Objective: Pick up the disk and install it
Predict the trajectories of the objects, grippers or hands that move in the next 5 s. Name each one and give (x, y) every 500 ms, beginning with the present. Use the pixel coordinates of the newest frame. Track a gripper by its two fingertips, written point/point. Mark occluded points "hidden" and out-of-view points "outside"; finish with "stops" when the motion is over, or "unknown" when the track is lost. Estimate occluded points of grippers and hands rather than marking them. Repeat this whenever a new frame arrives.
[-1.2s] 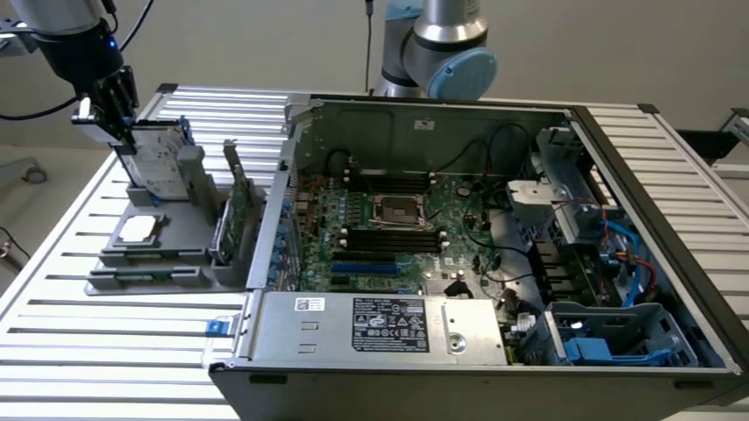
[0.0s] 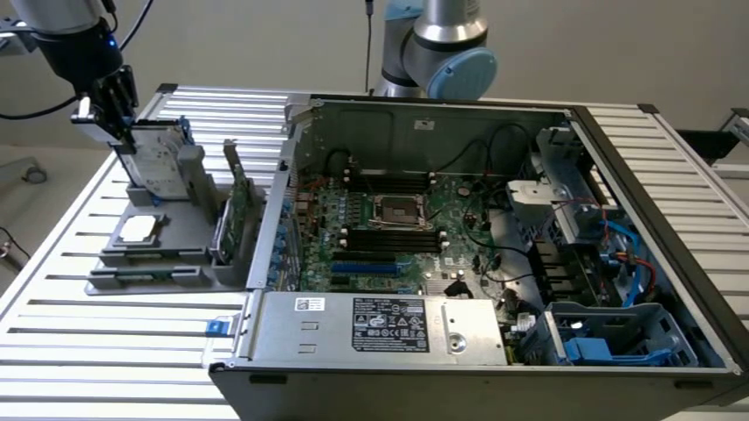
hard disk in blue caddy: (159, 160) (158, 159) (157, 156) (155, 152) (152, 147) (148, 140) (145, 133) (142, 126) (139, 118) (138, 110) (139, 102)
gripper: (135, 143)/(131, 153) (135, 142)/(130, 152) (133, 139)/(129, 150) (132, 136)/(127, 147) (129, 131)/(124, 141) (125, 122)/(119, 132) (120, 113)/(114, 123) (116, 105)/(110, 115) (112, 96)/(106, 106) (107, 87)/(101, 97) (107, 80)/(100, 90)

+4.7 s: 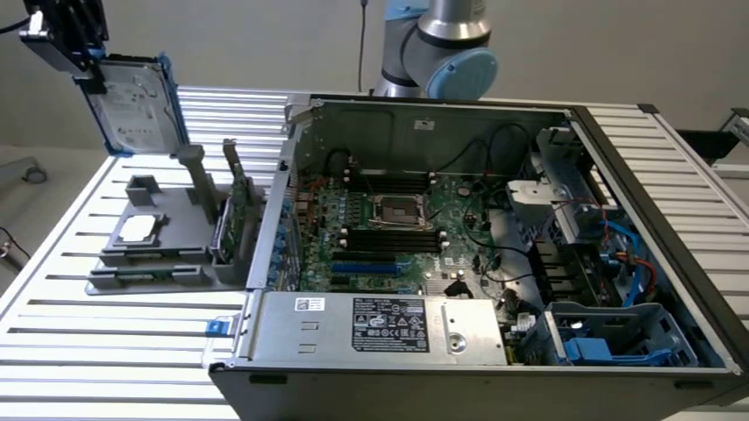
hard disk in blue caddy: (137, 106) (141, 99) (145, 91) (149, 84) (156, 74) (166, 62) (177, 53) (190, 46) (205, 40) (221, 37) (237, 35)
gripper: (106, 84)/(100, 94) (107, 77)/(101, 87) (110, 69)/(104, 79) (117, 60)/(111, 70) (125, 48)/(119, 58) (133, 34)/(127, 44) (144, 23)/(139, 33) (158, 16)/(153, 26) (173, 11)/(168, 21) (189, 8)/(185, 18) (205, 6)/(202, 16)

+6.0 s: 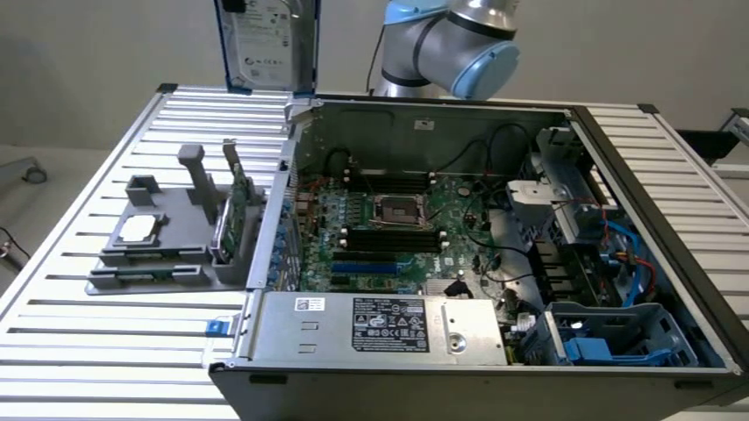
hard disk in blue caddy: (269, 32) (284, 32) (300, 32) (315, 34) (329, 37) (344, 41) (359, 46) (374, 51) (388, 56) (401, 61) (414, 65)
gripper: (240, 1)/(238, 12) (256, 0)/(254, 11) (271, 0)/(270, 11) (286, 1)/(285, 13) (299, 4)/(299, 16) (314, 7)/(314, 20) (329, 11)/(330, 24) (344, 16)/(346, 29) (357, 20)/(359, 34) (370, 25)/(372, 39) (383, 30)/(386, 44)

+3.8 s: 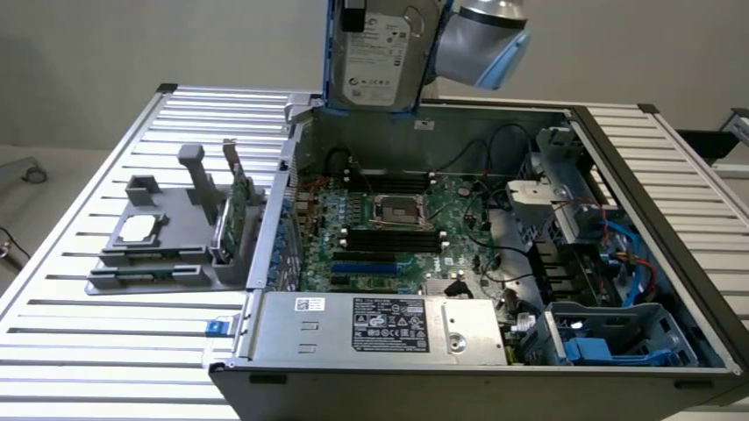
hard disk in blue caddy: (383, 54) (396, 59) (409, 64) (422, 68) (438, 73) (453, 78) (469, 83) (486, 89) (503, 95) (521, 103) (538, 110)
gripper: (352, 18)/(354, 32) (365, 23)/(367, 37) (377, 28)/(380, 42) (391, 33)/(394, 47) (404, 38)/(408, 53) (419, 43)/(424, 58) (434, 49)/(440, 65) (449, 55)/(456, 72) (466, 62)/(473, 79) (484, 69)/(493, 87) (503, 76)/(512, 95)

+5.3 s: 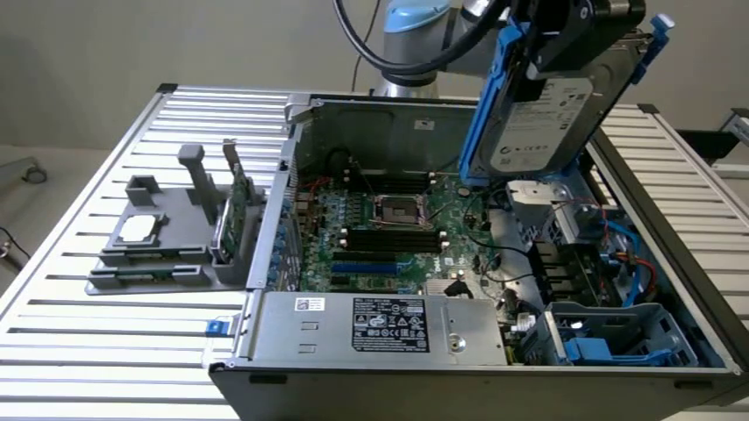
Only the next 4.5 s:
hard disk in blue caddy: (549, 115) (566, 122) (585, 130) (605, 137) (616, 145) (627, 153) (638, 161) (650, 168) (659, 175) (665, 180)
gripper: (513, 80)/(523, 100) (530, 87)/(541, 107) (553, 93)/(565, 114) (570, 100)/(583, 122) (583, 107)/(597, 130) (596, 115)/(611, 139) (609, 124)/(625, 148) (619, 132)/(635, 158) (627, 139)/(644, 166) (632, 144)/(649, 171)

